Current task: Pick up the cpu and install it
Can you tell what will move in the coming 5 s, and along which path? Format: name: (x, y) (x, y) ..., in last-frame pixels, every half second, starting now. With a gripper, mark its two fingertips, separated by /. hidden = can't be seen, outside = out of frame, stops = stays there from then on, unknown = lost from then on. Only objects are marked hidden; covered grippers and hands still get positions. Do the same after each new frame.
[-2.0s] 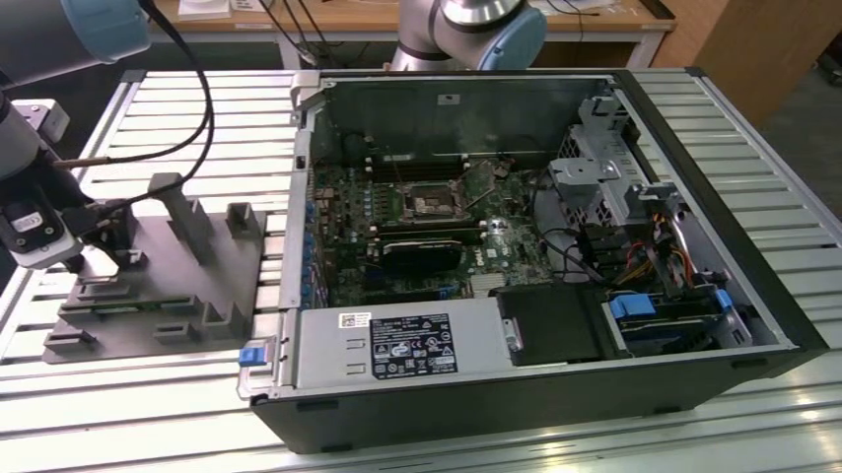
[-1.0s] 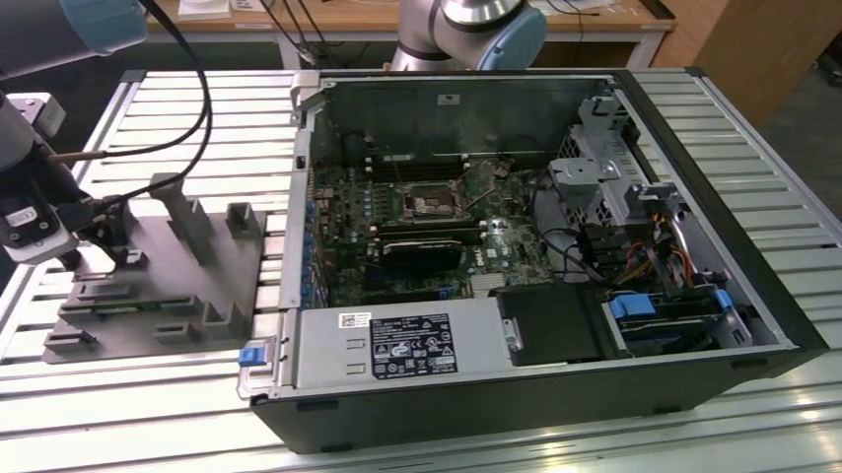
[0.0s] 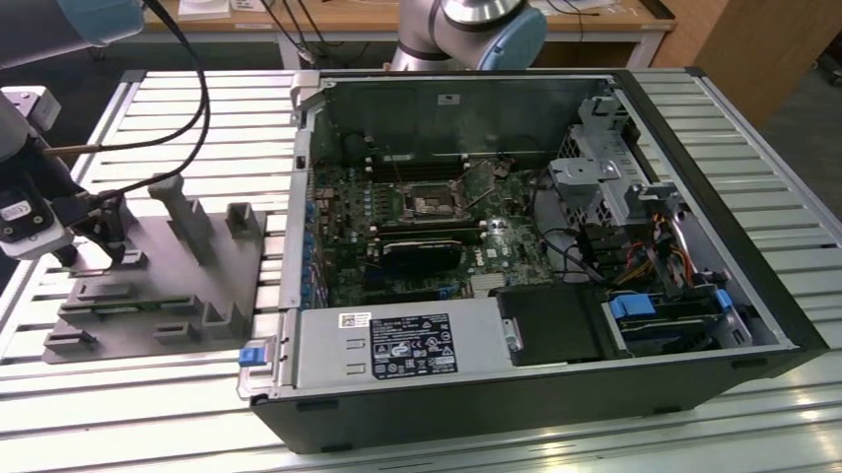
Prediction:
silver square CPU: (92, 256) (90, 254) (87, 251) (85, 249) (83, 247) (81, 245) (80, 244) (78, 242) (76, 240) stops
gripper: (125, 267)/(84, 270) (123, 265)/(82, 269) (121, 263)/(80, 266) (120, 261)/(78, 264) (118, 259)/(76, 263) (116, 257)/(74, 261) (115, 256)/(73, 259) (113, 254)/(71, 257) (112, 252)/(69, 256) stops

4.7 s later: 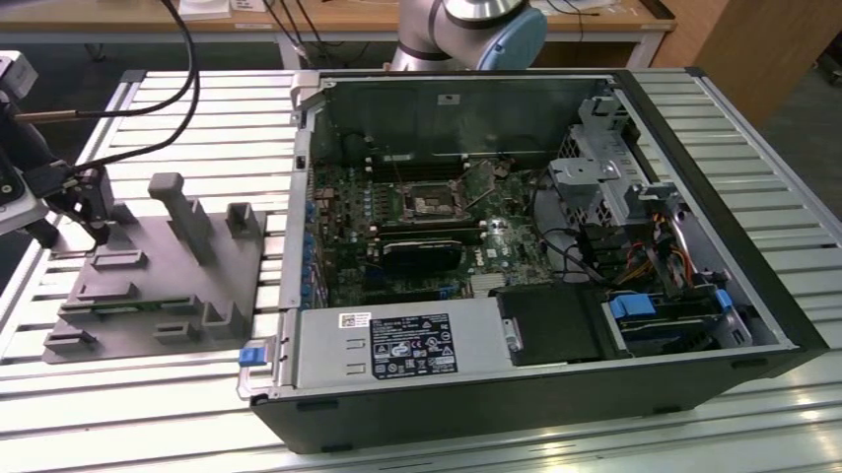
silver square CPU: (74, 236) (72, 235) (70, 233) (67, 231) (64, 229) (60, 224) (56, 220) (51, 215) (46, 210) (40, 205) (34, 199)
gripper: (110, 250)/(67, 254) (108, 248)/(65, 252) (106, 246)/(63, 250) (105, 244)/(61, 248) (102, 241)/(58, 245) (99, 238)/(54, 241) (94, 233)/(49, 237) (90, 228)/(44, 232) (86, 223)/(39, 227) (81, 218)/(33, 222) (76, 212)/(27, 216)

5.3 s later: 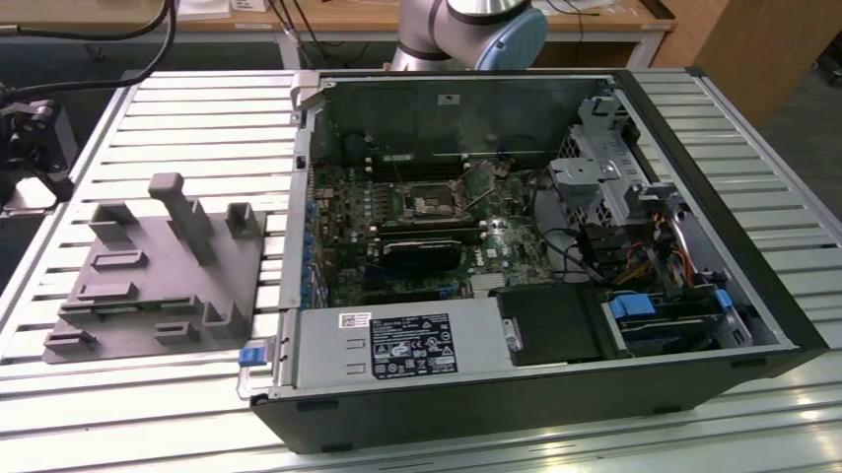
silver square CPU: (30, 196) (23, 188) (17, 182) (12, 176) (8, 170) (4, 164) (1, 159) (0, 154) (0, 148) hidden hidden
gripper: (72, 208)/(23, 212) (66, 201)/(15, 204) (60, 194)/(9, 198) (54, 188)/(2, 191) (50, 183)/outside (47, 179)/outside (43, 175)/outside (38, 170)/outside (32, 163)/outside (25, 155)/outside (24, 150)/outside

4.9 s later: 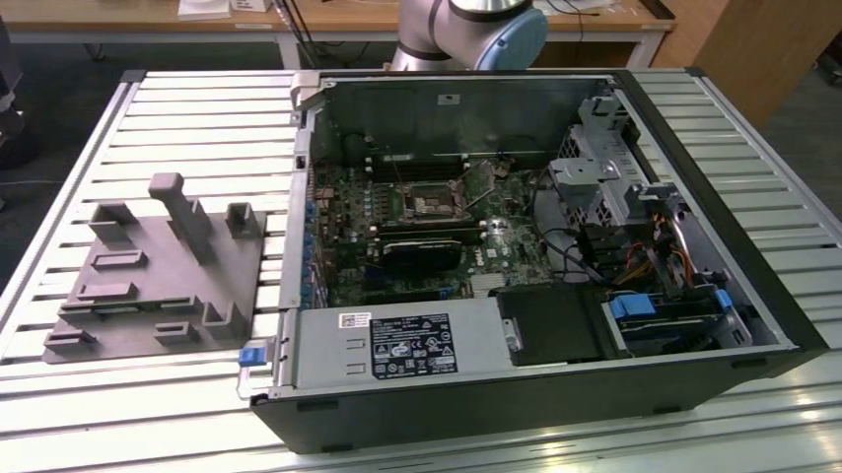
silver square CPU: hidden hidden hidden hidden (18, 126) (29, 125) (41, 125) (61, 124) (88, 123) (117, 123) (146, 121)
gripper: (23, 151)/outside (33, 149)/outside (44, 147)/outside (56, 145)/outside (63, 144)/(6, 147) (75, 144)/(18, 146) (86, 143)/(30, 146) (104, 142)/(48, 145) (130, 141)/(74, 144) (156, 140)/(102, 143) (183, 139)/(130, 141)

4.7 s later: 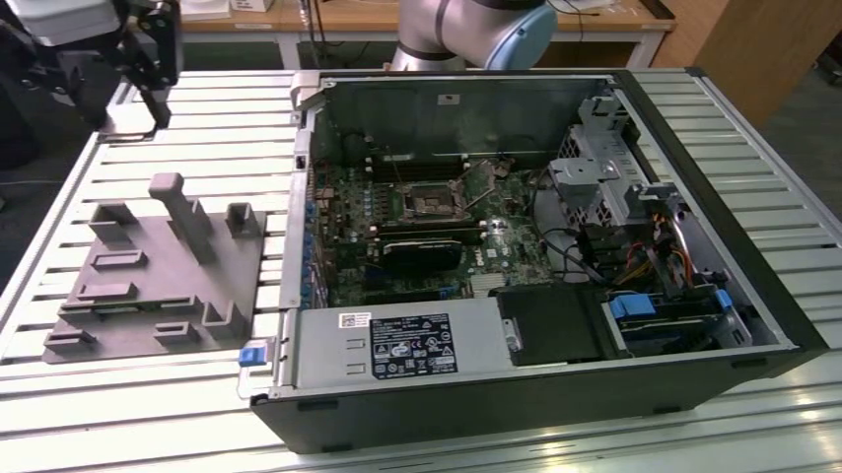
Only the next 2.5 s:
silver square CPU: (129, 122) (157, 121) (184, 120) (211, 119) (238, 118) (259, 117)
gripper: (167, 139)/(113, 142) (194, 138)/(141, 141) (220, 137)/(168, 139) (246, 135)/(195, 138) (272, 134)/(221, 136) (295, 133)/(245, 135)

